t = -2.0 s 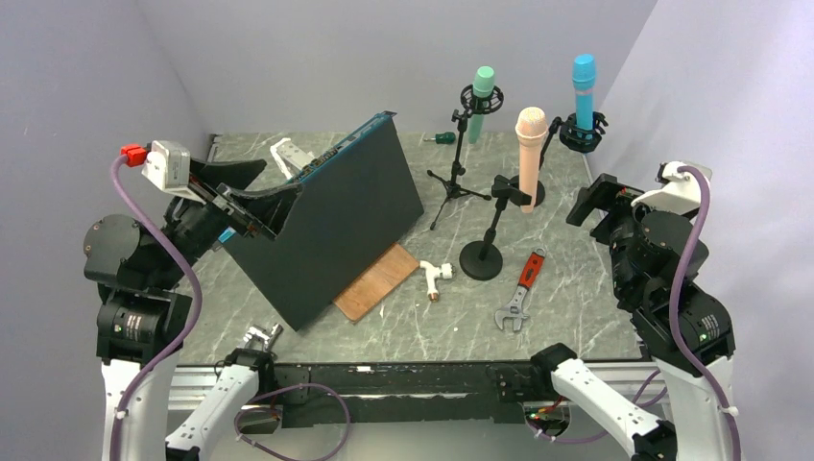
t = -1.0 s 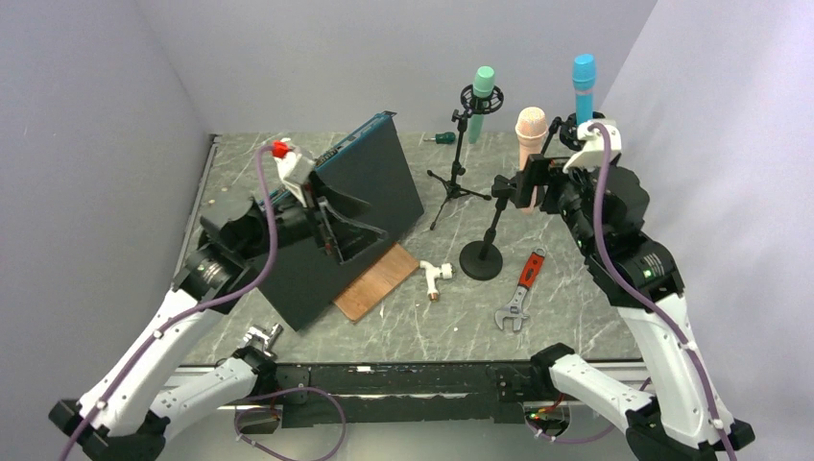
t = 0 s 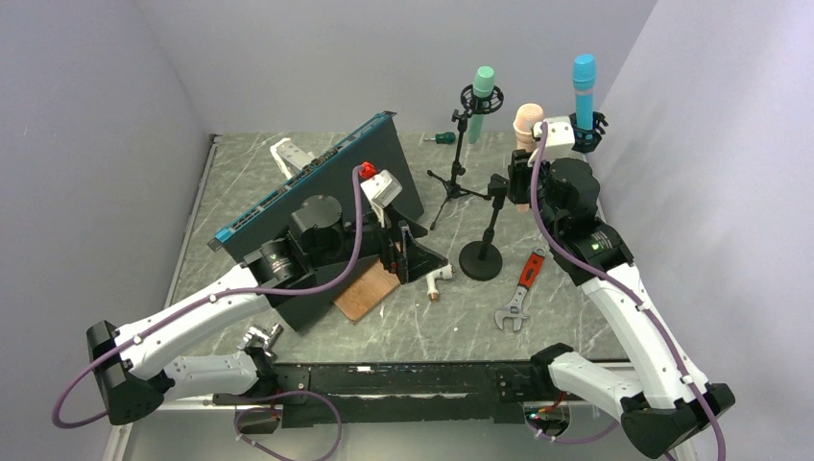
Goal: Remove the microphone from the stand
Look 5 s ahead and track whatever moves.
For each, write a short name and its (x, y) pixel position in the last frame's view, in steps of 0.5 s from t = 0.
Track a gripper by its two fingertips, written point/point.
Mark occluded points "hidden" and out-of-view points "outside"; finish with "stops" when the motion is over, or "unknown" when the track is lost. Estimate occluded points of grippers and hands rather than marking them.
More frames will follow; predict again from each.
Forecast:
robot's left gripper: (427, 232)/(446, 259) (421, 222)/(446, 244) (425, 211)/(453, 231) (469, 177)/(487, 206) (495, 180)/(503, 212) (500, 189)/(504, 210) (500, 189)/(502, 203) (491, 179)/(498, 211) (494, 175)/(495, 205) (497, 186)/(497, 198) (496, 187)/(497, 196)

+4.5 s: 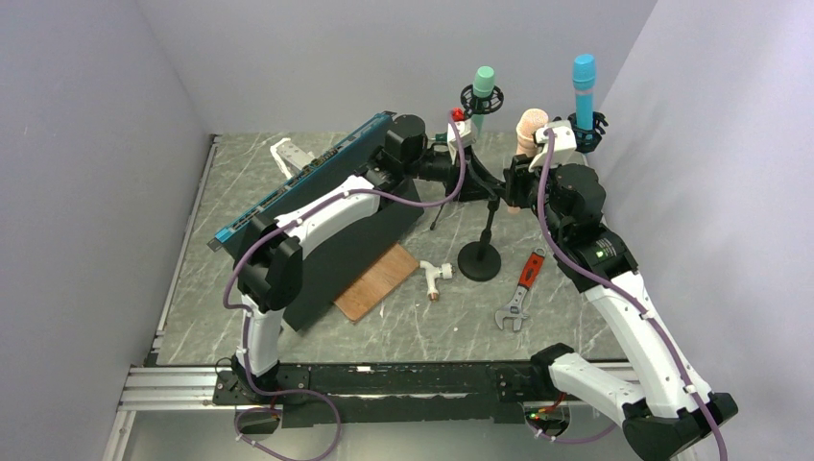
peach microphone: (525, 158) (541, 144) (553, 134) (534, 157) (473, 213) (412, 279) (403, 340) hidden hidden hidden (392, 330)
robot's left gripper: (497, 187)/(497, 197) (496, 187)/(497, 196) (494, 179)/(497, 200) (458, 169)/(474, 197) (314, 158)/(358, 171) (233, 162)/(286, 165) (220, 173)/(275, 176) (208, 177)/(265, 178) (211, 176)/(266, 177) (231, 172)/(283, 177) (242, 173)/(293, 179)
robot's right gripper: (505, 170)/(521, 167) (508, 170)/(524, 167) (534, 145)/(551, 143) (499, 173)/(514, 168) (446, 239)/(455, 231) (409, 312)/(415, 300) (411, 350)/(411, 335) (407, 341)/(405, 328) (406, 343)/(404, 323) (400, 346)/(399, 307) (391, 294)/(405, 254)

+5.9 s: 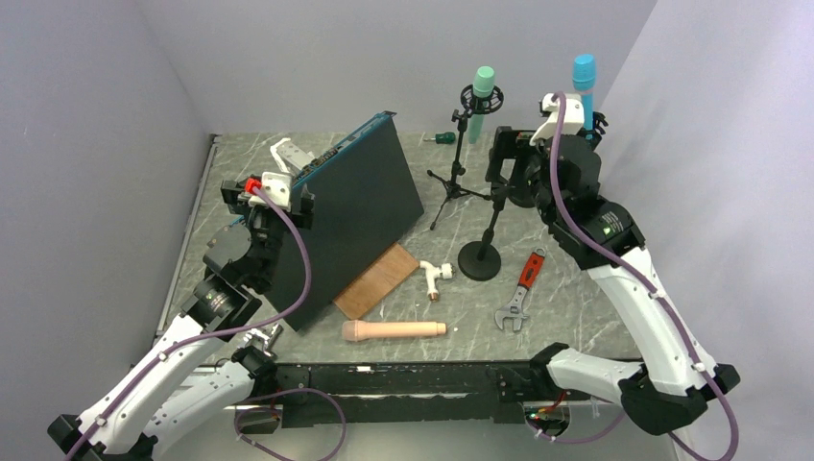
black round-base microphone stand with clip: (490, 232) (490, 232) (490, 232) (489, 233) (487, 237) (487, 239) (487, 239) (487, 239) (487, 241) (495, 242) (510, 243)
robot's right gripper: (493, 150)/(540, 151) (502, 177)/(539, 182) (503, 167)/(541, 172) (499, 181)/(535, 186) (492, 200)/(526, 205) (490, 199)/(527, 203) (487, 202)/(525, 205) (475, 210)/(514, 210) (483, 216)/(523, 215) (497, 213)/(532, 214) (526, 214)/(561, 221)

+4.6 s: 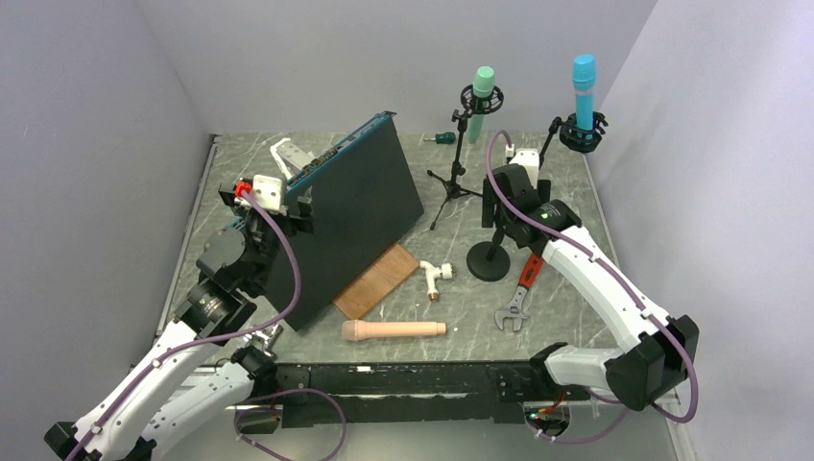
green microphone: (480, 103) (480, 103) (480, 103) (480, 103) (480, 103) (480, 103) (483, 93) (492, 53) (507, 87) (481, 168) (454, 249)
black round-base microphone stand with clip: (496, 242) (511, 243) (519, 243) stops
robot's left gripper: (261, 177)/(310, 186) (261, 177)/(309, 187) (261, 177)/(309, 187) (264, 177)/(312, 187) (271, 178)/(318, 189) (269, 178)/(316, 189) (269, 178)/(316, 189) (273, 178)/(319, 189) (275, 178)/(321, 190) (276, 178)/(322, 190) (282, 179)/(327, 191)
robot's right gripper: (497, 213)/(532, 214) (526, 214)/(561, 221) (516, 184)/(560, 191) (487, 118)/(529, 125) (471, 85)/(510, 89) (469, 83)/(496, 84) (475, 70)/(495, 69) (494, 27)/(517, 27) (525, 35)/(550, 34) (459, 137)/(476, 124) (416, 242)/(427, 226)

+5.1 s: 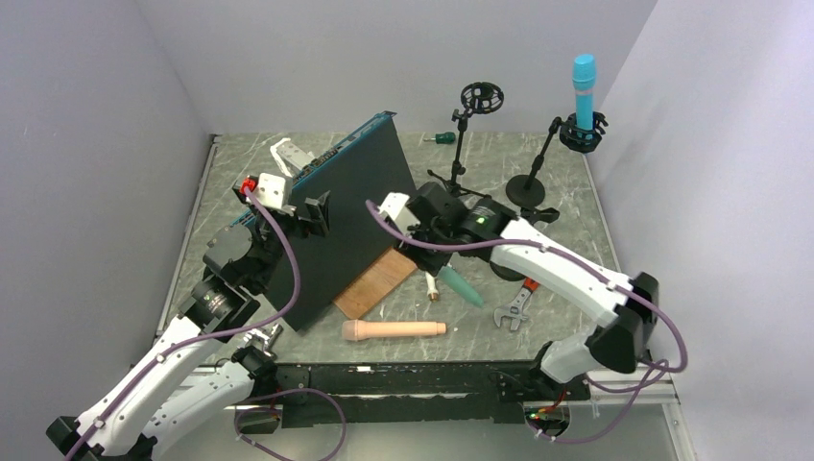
green microphone: (446, 273) (450, 291) (445, 297) (442, 301) (441, 304) stops
robot's right gripper: (421, 266)/(430, 249) (423, 289)/(430, 272) (412, 296)/(418, 279) (406, 300)/(411, 284) (404, 303)/(409, 287) (404, 306)/(409, 290) (403, 306)/(409, 287) (401, 308)/(410, 282) (395, 267)/(411, 237) (439, 156)/(479, 148) (463, 159)/(490, 162)

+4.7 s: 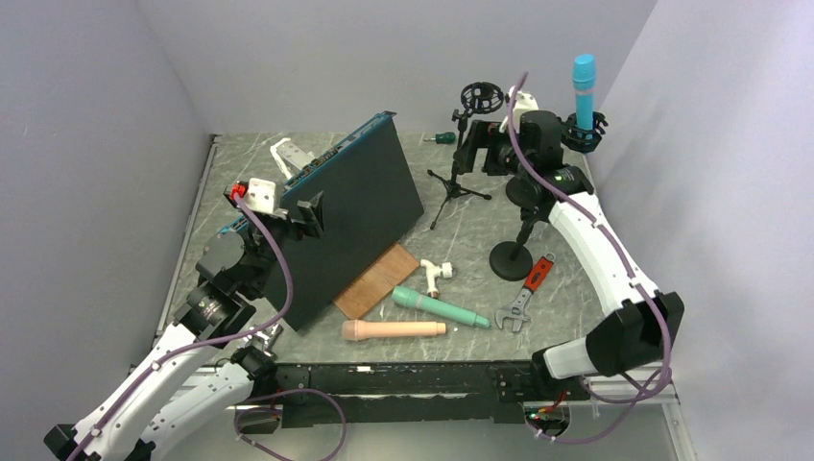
black tripod microphone stand: (464, 152) (464, 152) (464, 152) (464, 152) (462, 151) (458, 150) (460, 156) (459, 168) stops
robot's left gripper: (276, 181)/(321, 191) (280, 182)/(325, 193) (281, 182)/(326, 193) (283, 182)/(327, 194) (283, 182)/(328, 194) (283, 182)/(328, 194) (289, 183)/(333, 196) (293, 176)/(337, 190) (289, 150)/(337, 167) (290, 161)/(337, 178) (287, 161)/(334, 179)
robot's right gripper: (456, 154)/(489, 155) (458, 167)/(476, 168) (457, 167)/(473, 167) (457, 170)/(465, 169) (457, 171)/(459, 171) (451, 172)/(454, 171) (453, 176)/(457, 173) (453, 176)/(457, 173) (446, 199)/(467, 183) (475, 159)/(512, 153) (552, 101)/(597, 112)

